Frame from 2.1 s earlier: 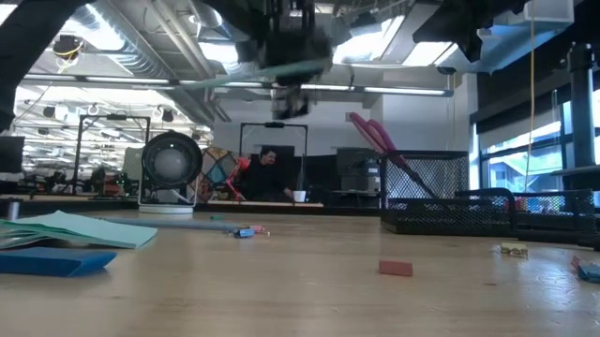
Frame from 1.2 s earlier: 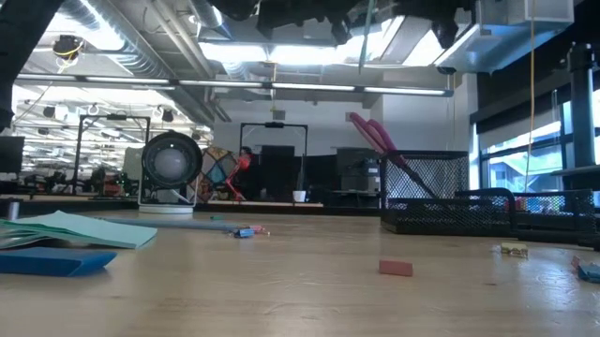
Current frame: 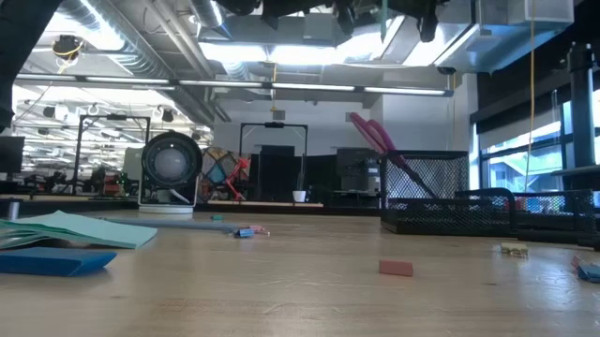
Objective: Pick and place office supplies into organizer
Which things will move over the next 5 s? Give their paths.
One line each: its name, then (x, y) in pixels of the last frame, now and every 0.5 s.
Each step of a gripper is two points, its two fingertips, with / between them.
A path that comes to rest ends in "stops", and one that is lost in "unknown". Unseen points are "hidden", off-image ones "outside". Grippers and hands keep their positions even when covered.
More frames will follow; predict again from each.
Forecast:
mint green pen: (384, 4) (385, 3) (386, 3) (399, 37) (409, 79) (414, 110) (418, 141) (421, 156) (426, 174) (427, 179) (427, 180)
robot's left gripper: outside outside outside outside outside outside (307, 14)/outside (307, 13)/outside (307, 13)/outside outside (215, 87)/(206, 73)
robot's right gripper: outside outside outside (381, 27)/(381, 30) (383, 91)/(383, 92) (389, 124)/(389, 125) (399, 146)/(400, 147) (405, 155)/(405, 157) (402, 151)/(402, 153) (401, 112)/(401, 115) (386, 57)/(387, 69)

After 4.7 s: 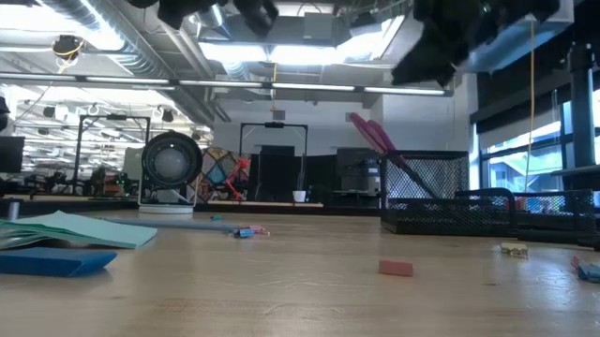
grey-blue pen: (169, 224) (169, 224) (169, 224) (169, 224) (169, 224) (169, 224) (172, 223) (234, 107) (318, 31) (351, 16) (352, 15)
robot's left gripper: outside (165, 113)/(155, 104) (124, 179)/(107, 177) (114, 210)/(98, 211) (103, 229)/(88, 232) (102, 229)/(97, 230) (105, 224)/(104, 224) (217, 121)/(216, 121) (306, 30)/(305, 31) (350, 28)/(349, 29) (357, 29)/(356, 31)
robot's right gripper: (391, 75)/(391, 84) (387, 59)/(388, 71) (386, 59)/(388, 72) (386, 59)/(388, 72) (386, 59)/(388, 72) (387, 60)/(387, 72) (387, 60)/(387, 72) (384, 54)/(390, 75) (375, 15)/(379, 44) (371, 7)/(374, 35) (366, 13)/(368, 37)

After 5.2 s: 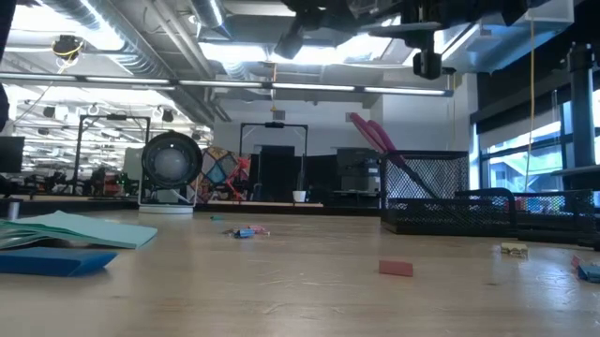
grey-blue pen: (352, 15) (349, 16) (367, 45) (393, 81) (399, 118) (418, 151) (430, 168) (438, 178) stops
robot's left gripper: (356, 30)/(356, 31) (357, 25)/(354, 31) (328, 29)/(328, 38) (314, 19)/(315, 9) (299, 34)/(300, 23) (298, 38)/(300, 28) (298, 38)/(300, 27) (298, 38)/(300, 27) (297, 43)/(299, 33) (296, 47)/(297, 38) (295, 50)/(296, 43)
robot's right gripper: (366, 19)/(368, 33) (367, 25)/(367, 28) (366, 43)/(367, 46) (371, 64)/(371, 66) (378, 102)/(379, 104) (396, 133)/(396, 134) (401, 142)/(401, 143) (401, 140)/(400, 145) (396, 63)/(394, 79) (478, 96)/(474, 110) (532, 183)/(532, 185)

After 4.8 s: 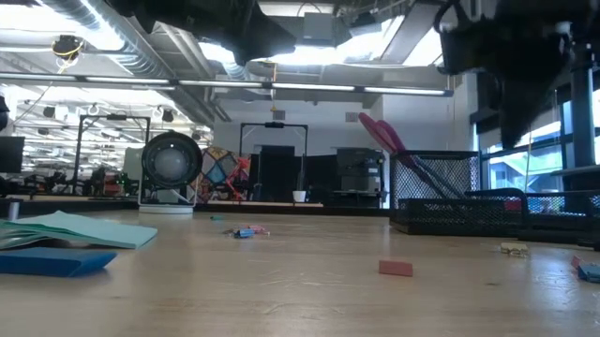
black pen: (565, 238) (565, 238) (565, 238) (565, 238) (576, 222) (422, 72) (407, 98) (431, 158) (440, 175) stops
robot's right gripper: (509, 142)/(506, 151) (552, 218)/(549, 214) (572, 254)/(562, 246) (574, 256)/(569, 253) (566, 225)/(562, 223) (397, 58)/(398, 61) (390, 80)/(391, 82) (408, 145)/(409, 146) (409, 151)/(411, 153) (406, 130)/(411, 136) (448, 63)/(450, 89)

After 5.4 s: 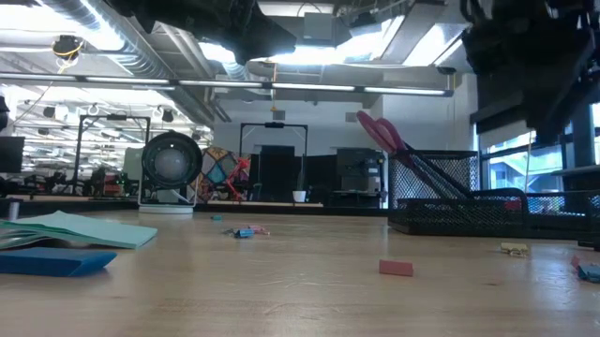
black pen: (595, 245) (595, 245) (595, 245) (578, 210) (557, 165) (536, 121) (468, 114) (415, 116) (426, 152) (438, 168) (443, 178)
robot's right gripper: (533, 131)/(543, 147) (584, 213)/(587, 214) outside outside outside (471, 110)/(470, 116) (391, 60)/(392, 63) (382, 88)/(382, 90) (389, 125)/(390, 126) (393, 133)/(394, 135) (393, 131)/(396, 137)

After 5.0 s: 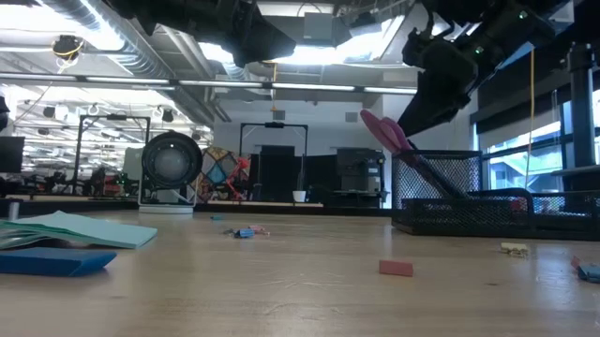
robot's left gripper: (294, 53)/(295, 47) (271, 68)/(265, 67) (189, 64)/(165, 69) (110, 112)/(68, 120) (47, 142)/outside (64, 135)/(23, 154) (82, 104)/(48, 123) (68, 128)/(31, 146) (75, 154)/(38, 174) (70, 183)/(30, 206) (67, 214)/(26, 239)
robot's right gripper: (393, 131)/(396, 137) (389, 56)/(394, 70) (388, 47)/(392, 62) (388, 47)/(392, 61) (380, 43)/(387, 58) (378, 40)/(387, 57) (375, 37)/(384, 54) stops

